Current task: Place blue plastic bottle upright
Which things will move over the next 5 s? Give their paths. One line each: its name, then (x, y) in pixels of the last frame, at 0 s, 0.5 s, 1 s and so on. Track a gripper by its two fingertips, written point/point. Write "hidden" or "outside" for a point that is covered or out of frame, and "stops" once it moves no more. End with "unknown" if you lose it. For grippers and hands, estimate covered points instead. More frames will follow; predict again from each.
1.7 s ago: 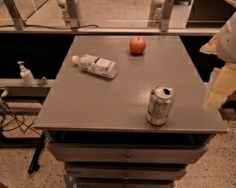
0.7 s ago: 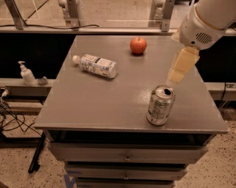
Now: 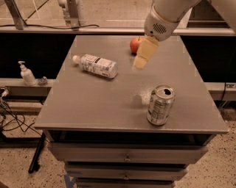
clear plastic bottle with white cap: (96, 66) (96, 66) (96, 66) (96, 66) (96, 66) (96, 66) (96, 66) (96, 66) (96, 66) (99, 63) (109, 56)
robot gripper with yellow fingers: (135, 70)/(145, 33) (121, 68)/(132, 33) (110, 68)/(122, 33) (95, 67)/(109, 34) (72, 66)/(87, 36) (63, 70)/(79, 41) (64, 75)/(79, 46) (70, 77)/(83, 51) (75, 74)/(83, 55) (81, 66)/(85, 55) (90, 54)/(95, 44)

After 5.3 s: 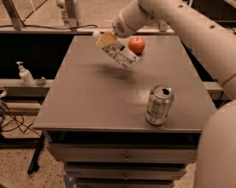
clear plastic bottle with white cap: (117, 51) (127, 49) (133, 44) (136, 43) (137, 45) (139, 48) (141, 50) (142, 51) (142, 51) (143, 51) (144, 53)
robot gripper with yellow fingers: (98, 46)/(103, 37) (109, 39)/(114, 31) (118, 34)/(123, 26) (124, 33)/(129, 25) (128, 36)/(134, 27) (131, 39)/(139, 30) (134, 41)/(142, 32) (136, 41)/(144, 33) (136, 41)/(145, 33) (134, 44)/(150, 34) (131, 51)/(159, 35)

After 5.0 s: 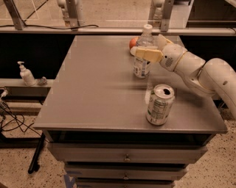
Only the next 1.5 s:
robot gripper with yellow fingers: (131, 51)/(159, 35) (138, 51)/(168, 33) (154, 49)/(188, 25) (166, 46)/(204, 17)

